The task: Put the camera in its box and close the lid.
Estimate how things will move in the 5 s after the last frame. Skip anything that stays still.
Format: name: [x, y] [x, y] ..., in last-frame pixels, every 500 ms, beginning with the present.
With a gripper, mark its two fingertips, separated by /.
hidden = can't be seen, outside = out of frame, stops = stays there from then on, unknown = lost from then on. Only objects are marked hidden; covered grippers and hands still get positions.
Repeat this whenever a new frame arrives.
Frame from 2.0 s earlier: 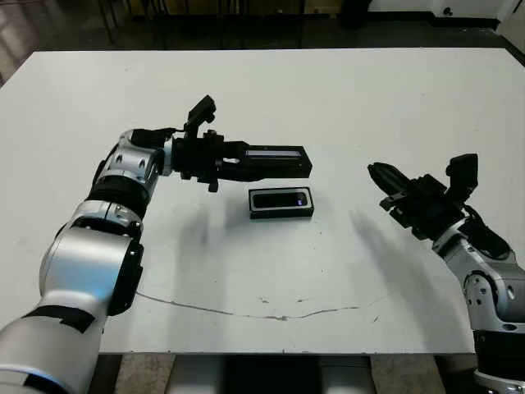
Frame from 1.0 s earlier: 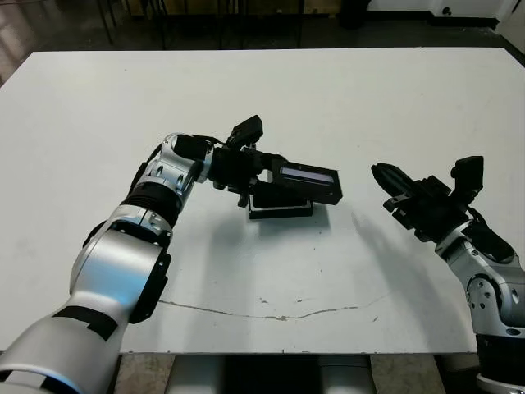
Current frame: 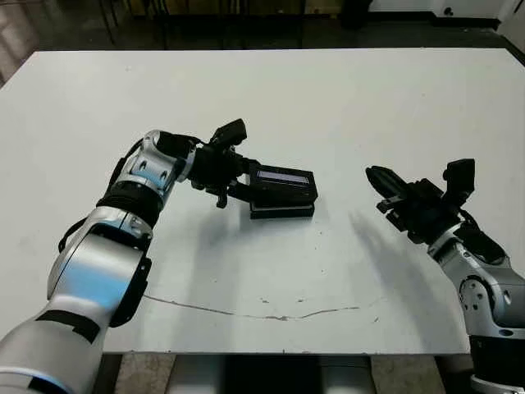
black box lid: [283, 183] [287, 190] [285, 193] [282, 193] [280, 194] [280, 193] [280, 190] [270, 181] [245, 161] [241, 160] [253, 178]
left gripper: [269, 200]/[263, 167] [271, 208]/[265, 174] [268, 211]/[263, 177] [265, 212]/[260, 177] [263, 213]/[258, 177] [261, 215]/[255, 181] [262, 216]/[254, 181] [256, 210]/[243, 178] [239, 193]/[219, 166] [235, 191]/[216, 165] [243, 208]/[227, 179]

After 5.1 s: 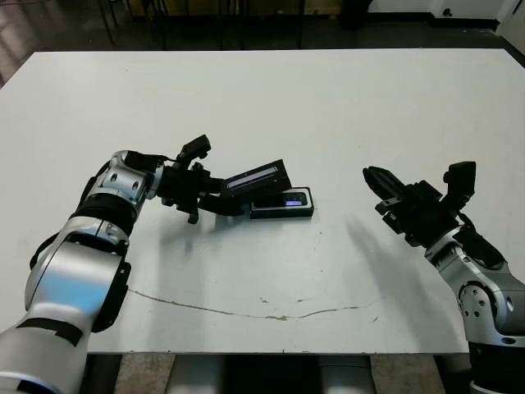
black box lid: [255, 181] [258, 193] [269, 195] [274, 194] [280, 196] [286, 200] [288, 204] [286, 204] [282, 202] stops
left gripper: [244, 212]/[229, 181] [243, 218]/[232, 185] [250, 218]/[243, 183] [258, 221]/[249, 186] [261, 223]/[253, 189] [268, 224]/[261, 190] [271, 224]/[264, 191] [274, 231]/[268, 188] [257, 235]/[250, 178] [216, 216]/[201, 162] [225, 180]/[192, 143]

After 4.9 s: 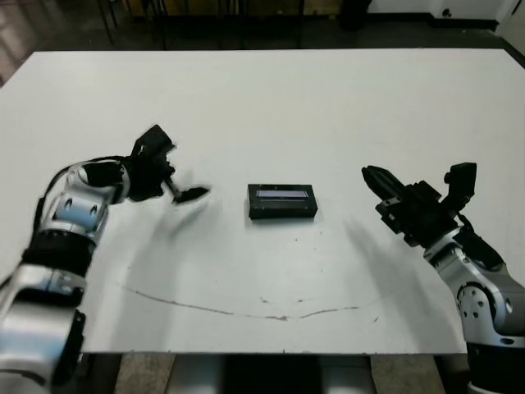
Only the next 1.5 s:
left gripper: [210, 190]/[176, 147] [283, 143]/[254, 129] [282, 168]/[262, 157] [280, 193]/[270, 185]

